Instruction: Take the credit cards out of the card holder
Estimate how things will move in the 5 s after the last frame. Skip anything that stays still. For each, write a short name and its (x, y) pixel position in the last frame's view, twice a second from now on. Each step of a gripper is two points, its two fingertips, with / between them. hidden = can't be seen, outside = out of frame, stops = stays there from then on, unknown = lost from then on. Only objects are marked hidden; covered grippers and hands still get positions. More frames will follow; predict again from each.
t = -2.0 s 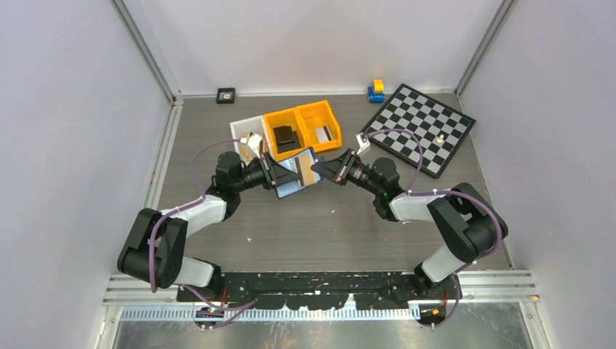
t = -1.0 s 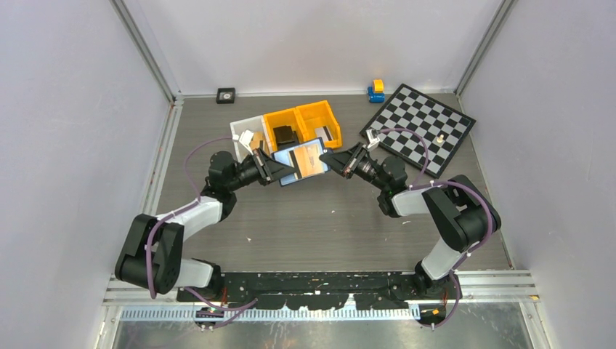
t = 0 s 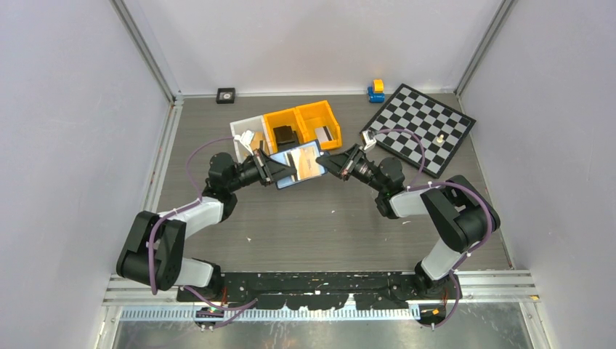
blue card holder: (298, 164) (328, 152) (334, 159) (333, 160) (332, 160) (332, 160) (331, 159) (331, 157) stops
first tan credit card: (297, 166) (288, 165) (258, 145) stops
second tan credit card: (309, 161) (337, 151) (343, 158) (341, 159) (340, 159) (340, 159) (340, 157) stops
robot's left gripper: (295, 169)/(295, 169) (284, 170)/(285, 170) (256, 150)/(256, 150) (248, 150)/(249, 150) (245, 149)/(267, 140) (282, 186)/(307, 191) (330, 189)/(349, 209) (350, 182)/(368, 203) (304, 152)/(328, 164) (305, 169)/(324, 177) (304, 175)/(319, 173)
robot's right gripper: (316, 160)/(316, 160) (345, 151)/(345, 151) (351, 157)/(351, 157) (350, 158)/(350, 158) (349, 157)/(349, 157) stops

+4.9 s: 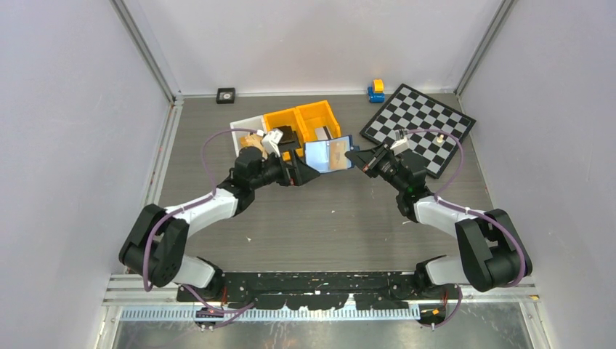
blue card holder: (329, 154) (326, 156) (325, 155) (321, 154) (317, 155) (312, 158) (307, 161) (305, 163) stops
second tan credit card: (338, 154) (335, 154) (334, 154) (331, 153) (327, 154) (322, 157) (316, 159) (312, 161) stops
robot's left gripper: (303, 172)/(319, 173) (301, 177)/(312, 169) (273, 168)/(288, 159) (290, 172)/(303, 166) (302, 172)/(313, 170) (309, 172)/(318, 170) (303, 162)/(309, 161) (304, 163)/(304, 163) stops
robot's right gripper: (347, 154)/(347, 154) (344, 154)/(344, 154) (344, 153)/(344, 153) (341, 153)/(341, 153) (337, 154)/(337, 154) (330, 156)/(330, 156) (323, 158)/(323, 158) stops

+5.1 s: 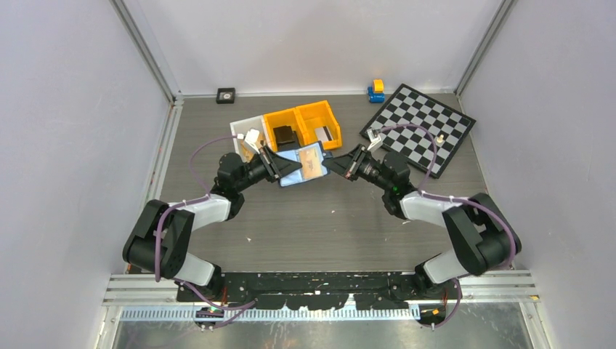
blue card holder: (302, 164) (310, 167) (308, 173) (311, 175) (309, 179) (314, 172) (312, 168) (312, 168) (312, 169) stops
second tan credit card: (311, 163) (318, 165) (314, 170) (318, 172) (311, 178) (313, 173) (308, 171) stops
robot's right gripper: (324, 161)/(325, 161) (330, 165)/(331, 165) (322, 172)/(323, 172) (328, 172)/(328, 172) (317, 176)/(318, 176) (324, 174)/(324, 174) (329, 165)/(329, 165) (333, 164)/(334, 164) (342, 160)/(350, 164) (329, 163)/(335, 164) (319, 169)/(324, 171)

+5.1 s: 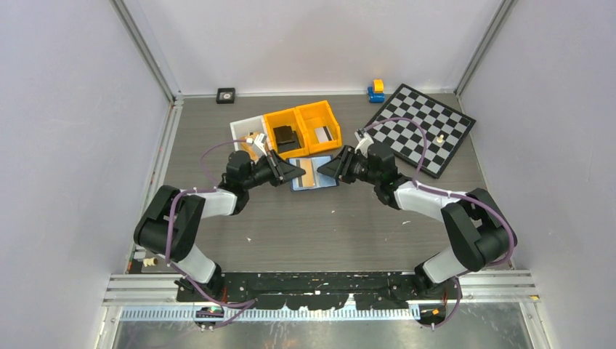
blue card holder: (314, 173) (312, 174) (316, 172) (315, 171) (314, 169) (313, 166) (299, 162) (274, 156) (252, 152) (248, 155) (256, 159)
second tan credit card: (306, 174) (306, 173) (308, 171) (308, 170) (309, 167) (311, 164) (305, 159) (294, 155) (283, 150) hidden hidden
robot's left gripper: (304, 171)/(305, 171) (304, 171)/(305, 170) (305, 170)/(306, 169) (306, 169)/(306, 168) (307, 165)/(307, 165) (306, 165)/(306, 164) (298, 162)/(299, 162) (271, 158)/(272, 158) (246, 156)/(247, 156) (242, 161)/(243, 161) (251, 162)/(253, 161)
robot's right gripper: (319, 169)/(324, 171) (326, 166)/(331, 169) (326, 160)/(331, 162) (314, 167)/(316, 168) (311, 163)/(311, 163) (316, 158)/(316, 158) (321, 156)/(321, 156) (324, 161)/(324, 161) (283, 145)/(283, 145) (259, 140)/(259, 140) (265, 151)/(271, 152)

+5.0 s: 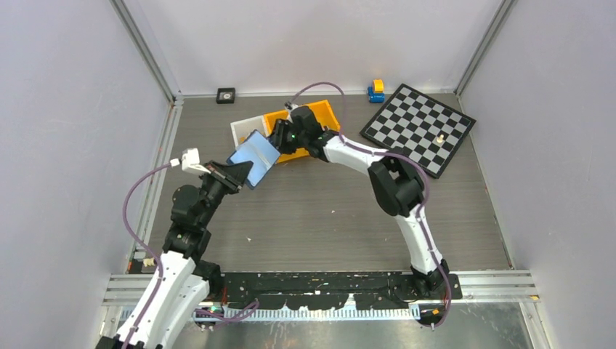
blue card holder: (254, 159) (273, 163) (287, 167) (292, 169) (293, 171) (295, 172) (295, 173) (297, 171) (299, 169) (297, 169) (294, 170)
robot's left gripper: (249, 162)/(251, 161) (269, 164)/(270, 164) (291, 168)/(292, 167) (295, 165)/(296, 165) (295, 169)/(296, 169) (296, 170)/(297, 170) (294, 172)/(295, 171) (292, 171)/(293, 171) (290, 168)/(291, 167) (288, 170)/(294, 166) (292, 172)/(293, 172)
robot's right gripper: (263, 149)/(269, 150) (287, 163)/(291, 163) (293, 174)/(306, 174) (292, 169)/(302, 170) (291, 174)/(303, 174) (292, 178)/(301, 178) (298, 172)/(312, 174) (307, 165)/(318, 168) (315, 165)/(318, 166) (313, 167)/(313, 167) (307, 167)/(311, 168)

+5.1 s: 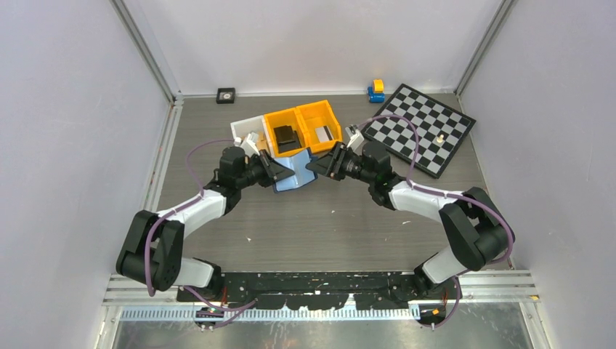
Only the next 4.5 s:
robot's right gripper: (307, 165)/(312, 167) (313, 165)/(314, 165) (312, 164)/(315, 165) (313, 163)/(315, 164) (314, 163)/(314, 164) (309, 165)/(310, 165) (305, 169)/(306, 170) (304, 172)/(305, 173) stops

